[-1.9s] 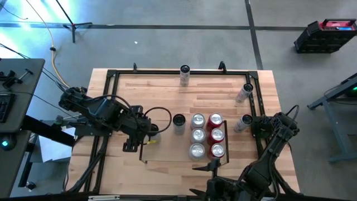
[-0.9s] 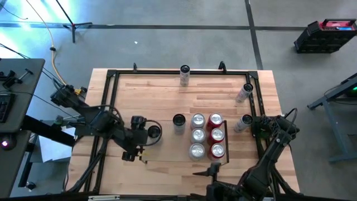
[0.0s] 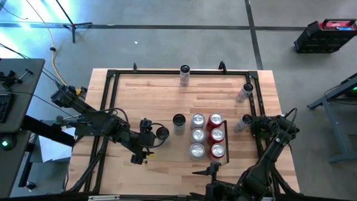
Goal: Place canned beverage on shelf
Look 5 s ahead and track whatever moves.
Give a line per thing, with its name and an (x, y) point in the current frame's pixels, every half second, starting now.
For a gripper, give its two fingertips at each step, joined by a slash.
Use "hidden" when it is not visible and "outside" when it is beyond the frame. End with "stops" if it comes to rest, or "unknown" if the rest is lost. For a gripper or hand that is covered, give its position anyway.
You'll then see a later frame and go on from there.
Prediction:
slim silver can with black lid: (163, 137) (168, 138) (171, 138) (171, 138) (171, 138) (171, 137) (172, 138) (174, 138) (176, 138) stops
robot's left gripper: (157, 138)/(154, 151) (162, 139)/(158, 153) (163, 139)/(160, 153) (156, 138)/(154, 153) (161, 135)/(160, 150) (164, 135)/(164, 150) (165, 135)/(166, 149) (168, 133)/(169, 147) (168, 135)/(168, 150) (165, 137)/(165, 152) (165, 137)/(165, 152)
robot's right gripper: (190, 192)/(192, 173) (189, 191)/(191, 172) (180, 189)/(178, 171) (170, 166)/(166, 148) (172, 155)/(168, 138) (172, 154)/(170, 137) (173, 146)/(172, 129) (175, 152)/(174, 135) (178, 152)/(177, 134) (175, 150)/(174, 133) (179, 150)/(178, 133)

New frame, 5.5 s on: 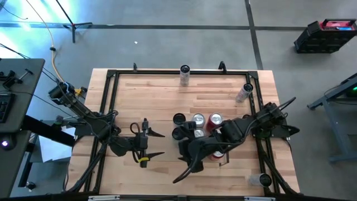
robot's left gripper: (165, 138)/(165, 152) (165, 138)/(165, 152) (165, 137)/(165, 152) (165, 138)/(164, 152) (170, 139)/(170, 154) (170, 149)/(168, 165) (172, 139)/(172, 153) (172, 144)/(170, 158) stops
robot's right gripper: (179, 157)/(176, 139) (182, 158)/(179, 140) (183, 158)/(181, 140) (191, 161)/(188, 144) (188, 152)/(187, 135) (186, 150)/(185, 133) (188, 154)/(187, 137) (188, 150)/(187, 133) (182, 155)/(180, 136) (180, 152)/(179, 134) (179, 152)/(178, 135)

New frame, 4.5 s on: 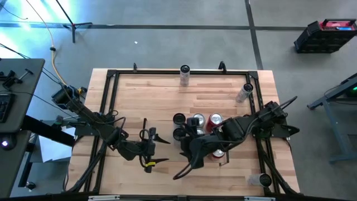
robot's left gripper: (170, 144)/(169, 159) (170, 144)/(169, 159) (171, 142)/(170, 156) (173, 138)/(172, 152) (172, 140)/(171, 154) (172, 141)/(171, 156) (172, 140)/(172, 154) (170, 142)/(169, 157) (171, 136)/(170, 150) (171, 140)/(170, 155) (172, 135)/(172, 150)
robot's right gripper: (180, 152)/(179, 134) (179, 152)/(178, 135) (179, 151)/(178, 133) (190, 161)/(189, 143) (197, 166)/(198, 148) (186, 156)/(188, 139) (184, 156)/(185, 139) stops

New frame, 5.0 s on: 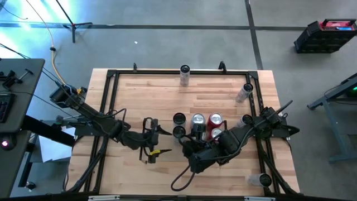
robot's left gripper: (172, 135)/(172, 150) (171, 138)/(170, 153) (170, 136)/(170, 150) (171, 137)/(171, 151) (170, 138)/(169, 152) (172, 140)/(170, 155) (172, 139)/(171, 154) (170, 140)/(169, 154) (166, 145)/(164, 159) stops
robot's right gripper: (185, 153)/(186, 137) (185, 153)/(186, 136) (185, 154)/(186, 137) (185, 153)/(186, 137) (185, 153)/(187, 136) (185, 153)/(187, 136) (185, 153)/(187, 136) (187, 151)/(189, 134) (197, 122)/(204, 106) (210, 85)/(222, 74) (214, 67)/(228, 59)

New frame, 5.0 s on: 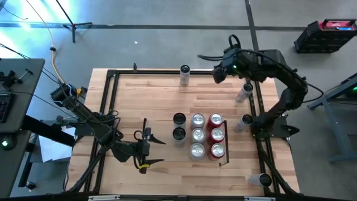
slim silver can with black lid: (243, 123) (243, 123) (243, 123) (243, 123) (243, 123) (244, 123) (247, 118) (235, 95) (211, 82) (185, 90) (175, 95)
robot's left gripper: (166, 145)/(164, 160) (166, 145)/(164, 159) (166, 145)/(164, 159) (166, 144)/(164, 159) (166, 144)/(164, 159) (166, 144)/(164, 159) (166, 144)/(164, 159) (166, 144)/(164, 159) (166, 145)/(164, 160) (159, 136)/(159, 152) (155, 105)/(160, 119)
robot's right gripper: (214, 67)/(228, 59) (235, 84)/(247, 78) (240, 117)/(250, 110) (240, 118)/(251, 112) (240, 122)/(251, 117) (241, 122)/(250, 118) (245, 119)/(253, 115) (240, 96)/(248, 94) (211, 81)/(219, 76) (187, 96)/(193, 87) (177, 99)/(184, 90)

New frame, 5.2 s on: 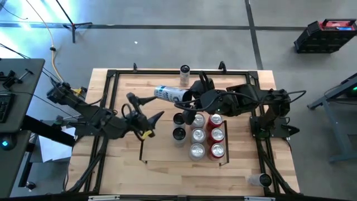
slim silver can with black lid: (173, 95) (173, 95) (172, 96) (165, 100) (152, 106) (151, 138) (158, 156) (166, 161) (165, 165) (167, 160) (167, 161)
robot's left gripper: (158, 98)/(164, 111) (160, 88)/(167, 101) (171, 86)/(177, 101) (171, 90)/(175, 100) (156, 93)/(162, 103) (153, 129)/(158, 141) (162, 148)/(166, 160) (170, 155)/(174, 166) (166, 159)/(171, 171) (169, 154)/(174, 164) (166, 151)/(172, 162)
robot's right gripper: (176, 101)/(183, 91) (176, 101)/(183, 91) (173, 105)/(180, 95) (172, 106)/(179, 96) (178, 110)/(185, 96) (186, 135)/(193, 118) (186, 150)/(192, 132) (181, 164)/(186, 146) (183, 169)/(187, 150) (176, 174)/(180, 156) (178, 169)/(180, 152)

